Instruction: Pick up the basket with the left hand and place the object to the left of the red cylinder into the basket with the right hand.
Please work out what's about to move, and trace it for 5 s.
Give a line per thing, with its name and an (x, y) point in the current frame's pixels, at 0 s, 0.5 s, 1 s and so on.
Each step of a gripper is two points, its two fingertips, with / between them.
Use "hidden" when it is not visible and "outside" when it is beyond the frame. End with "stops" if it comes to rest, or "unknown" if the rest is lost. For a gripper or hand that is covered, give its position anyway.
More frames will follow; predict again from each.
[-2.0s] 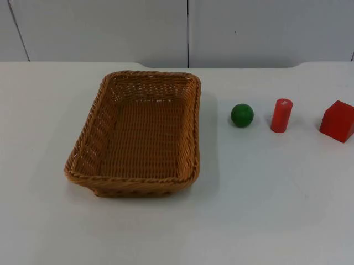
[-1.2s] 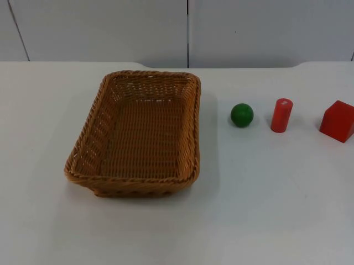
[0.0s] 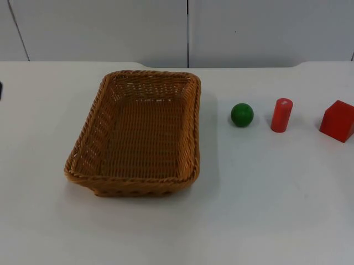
brown wicker basket: (138, 132) (138, 132) (138, 132) (138, 132) (136, 134) (115, 165) (112, 188) (111, 197) (111, 197) (110, 194) (110, 193)
robot's left gripper: outside (19, 87)/(66, 72) (85, 118)/(124, 111) (105, 143)/(127, 139) (108, 132)/(113, 131) (82, 162)/(88, 161) (75, 200)/(81, 198) (75, 199)/(81, 197) (75, 199)/(82, 197) (76, 197)/(82, 195) (75, 195)/(82, 193)
robot's right gripper: outside outside outside outside outside outside outside outside (293, 72)/(322, 52) (239, 98)/(258, 75) (236, 125)/(250, 105)

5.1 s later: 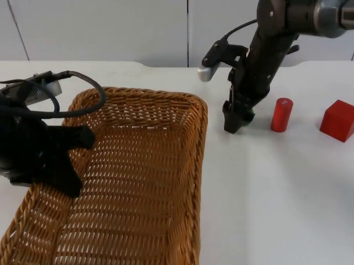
brown wicker basket: (110, 193) (110, 193) (110, 193) (110, 193) (110, 193) (114, 193) (117, 193) (117, 193) (124, 191) (153, 174) (179, 173)
green ball: (242, 115) (251, 79) (283, 6) (331, 32) (333, 59) hidden hidden (171, 175) (175, 174) (195, 157) (214, 157)
robot's left gripper: (75, 195)/(82, 193) (75, 195)/(82, 193) (75, 195)/(82, 193) (75, 195)/(82, 193) (75, 195)/(82, 193) (77, 194)/(83, 192) (83, 194)/(89, 192) (83, 195)/(89, 192) (84, 196)/(90, 194) (94, 185)/(100, 182) (172, 182)/(177, 179)
robot's right gripper: (237, 124)/(249, 106) (245, 84)/(254, 74) outside (326, 42)/(347, 37) (286, 66)/(305, 56) (163, 134)/(180, 117) (153, 155)/(178, 129) outside outside stops

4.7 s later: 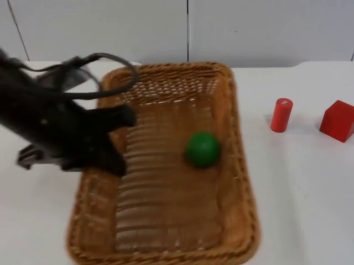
brown wicker basket: (165, 167) (188, 177) (211, 187) (235, 198) stops
green ball: (202, 150) (222, 162) (242, 175) (262, 188) stops
robot's left gripper: (122, 176)/(128, 173) (187, 200)/(193, 198) (169, 213)/(215, 197) (111, 149)/(157, 135) (30, 37)/(84, 21) outside outside outside stops

